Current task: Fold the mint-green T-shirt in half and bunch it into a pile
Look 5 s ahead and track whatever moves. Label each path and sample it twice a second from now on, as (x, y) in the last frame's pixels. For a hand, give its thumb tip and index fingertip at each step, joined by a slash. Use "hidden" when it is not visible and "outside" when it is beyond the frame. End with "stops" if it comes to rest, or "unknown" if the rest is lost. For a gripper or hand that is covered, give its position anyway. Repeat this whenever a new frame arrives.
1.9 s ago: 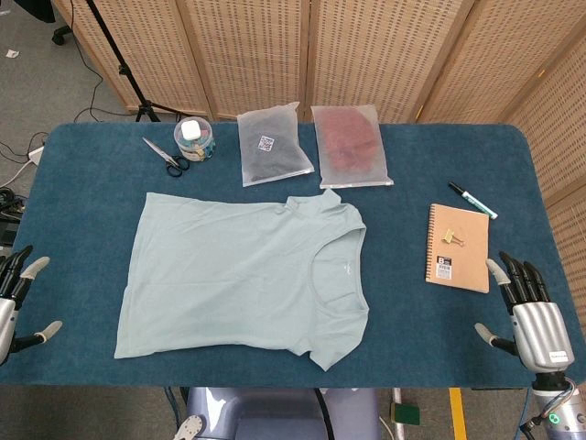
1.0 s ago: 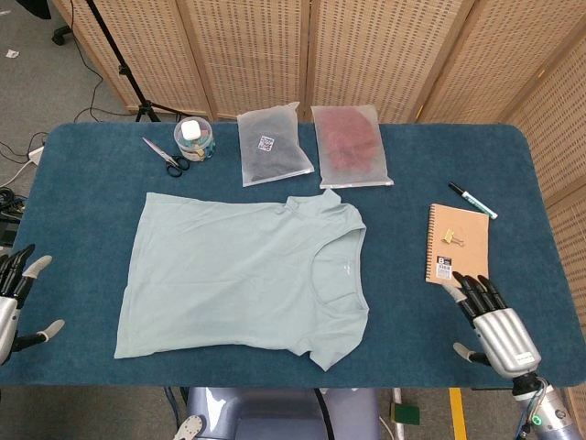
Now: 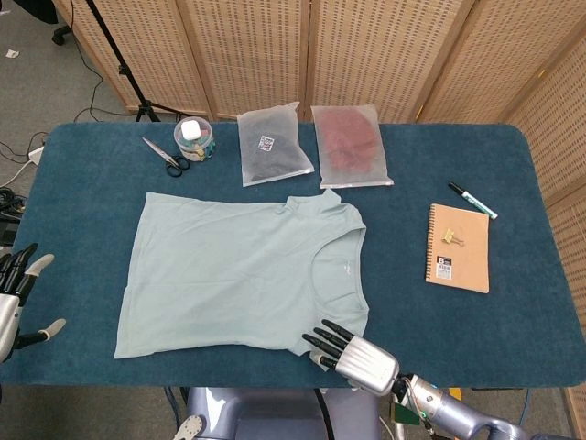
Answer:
mint-green T-shirt: (246, 276) (246, 276) (246, 276) (246, 276) (246, 276) (246, 276) (246, 276) (246, 276) (246, 276) (247, 276) (250, 287)
left robot hand: (64, 321)/(52, 256) (64, 320)/(52, 255) (65, 321)/(53, 256) (87, 331)/(85, 268) (116, 351)/(124, 299) (129, 362)/(142, 319) (127, 363)/(134, 329) (124, 362)/(128, 338) (123, 356)/(127, 346) (123, 355)/(128, 350) (122, 367)/(126, 363)
right robot hand: (351, 381)/(311, 356) (322, 362)/(302, 344) (318, 357)/(308, 348) (322, 354)/(315, 347) (335, 353)/(326, 346) (344, 350)/(333, 344) (347, 346)/(336, 342) (347, 343)/(338, 339) (348, 343)/(339, 338) (348, 347)/(339, 342) (348, 371)/(338, 366)

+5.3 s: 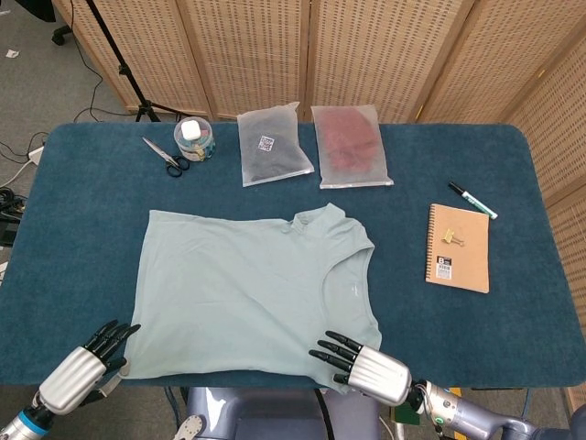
mint-green T-shirt: (253, 296) (255, 324) (258, 327) (264, 299) (264, 289) (264, 287) stops
left robot hand: (120, 377)/(125, 373) (112, 405)/(117, 402) (116, 389)/(122, 384) (121, 319)/(125, 315) (136, 273)/(141, 269) (153, 254)/(157, 249) (152, 249)/(156, 245) (150, 246)/(153, 242) (150, 245)/(155, 223) (146, 243)/(154, 208) (142, 245)/(149, 209)
right robot hand: (349, 389)/(338, 384) (352, 425)/(341, 422) (357, 403)/(346, 398) (374, 316)/(365, 311) (366, 265)/(360, 259) (361, 242)/(355, 237) (359, 235)/(353, 231) (358, 233)/(353, 228) (359, 232)/(353, 227) (362, 240)/(353, 207) (368, 241)/(361, 185)

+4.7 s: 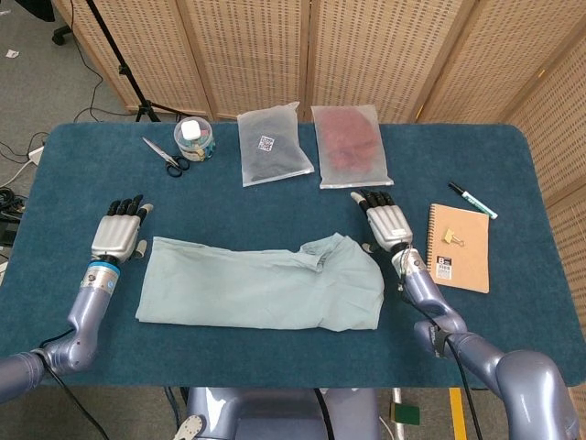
mint-green T-shirt: (262, 284) (262, 284) (262, 284) (262, 284) (262, 284) (262, 284) (262, 284) (235, 277) (169, 261) (162, 259) (185, 259)
left robot hand: (144, 242)/(151, 206) (141, 247)/(148, 211) (142, 251)/(151, 215) (150, 252)/(158, 218) (156, 254)/(163, 229) (156, 252)/(160, 242) (153, 248)/(157, 241) (124, 238)/(127, 232) (53, 223)/(55, 215) (69, 220)/(71, 212) (132, 225)/(138, 216)
right robot hand: (363, 246)/(353, 193) (372, 238)/(367, 180) (429, 277)/(428, 217) (444, 303)/(448, 246) (446, 302)/(450, 244) (445, 303)/(449, 245) (445, 303)/(449, 245) (444, 303)/(449, 246) (442, 303)/(446, 246) (444, 303)/(449, 246) (447, 302)/(453, 242)

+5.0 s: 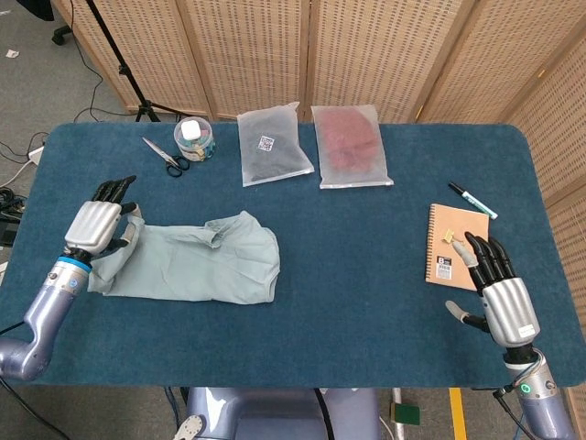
mint-green T-shirt: (185, 259) (209, 260) (216, 260) stops
left robot hand: (132, 225)/(138, 216) (188, 221)/(195, 214) (220, 222)/(226, 216) (242, 227)/(247, 219) (256, 236)/(268, 210) (244, 245)/(263, 197) (209, 270)/(236, 227) (198, 287)/(225, 256) (196, 289)/(220, 265) (203, 286)/(221, 269) (207, 283)/(223, 267)

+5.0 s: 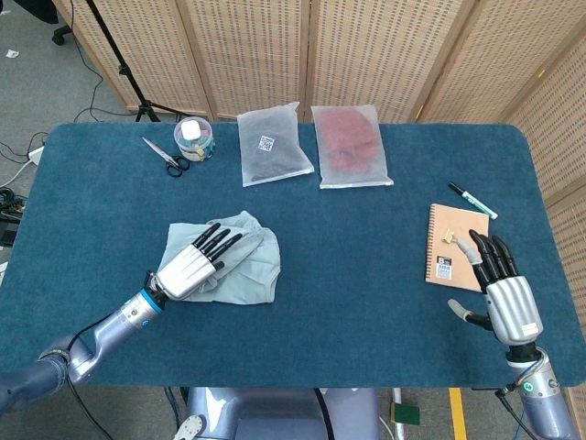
left robot hand: (207, 283)/(223, 267) (231, 290)/(247, 273) (251, 296)/(268, 283) (259, 299)/(277, 287) (259, 288)/(283, 266) (228, 272)/(258, 239) (222, 266)/(253, 229) (229, 266)/(258, 228) (240, 265)/(270, 227) (250, 264)/(281, 226) (262, 266)/(293, 228)

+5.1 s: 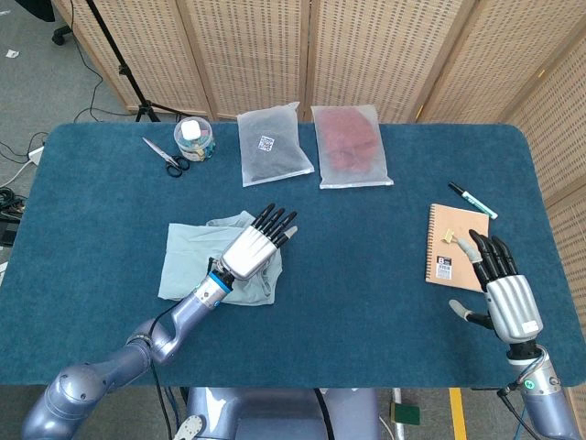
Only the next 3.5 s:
left robot hand: (265, 267)/(296, 228) (280, 269)/(312, 230) (274, 249)/(309, 206) (251, 257)/(283, 216) (265, 263)/(295, 223) (276, 261)/(305, 222) (272, 254)/(302, 214) (244, 245)/(272, 201)

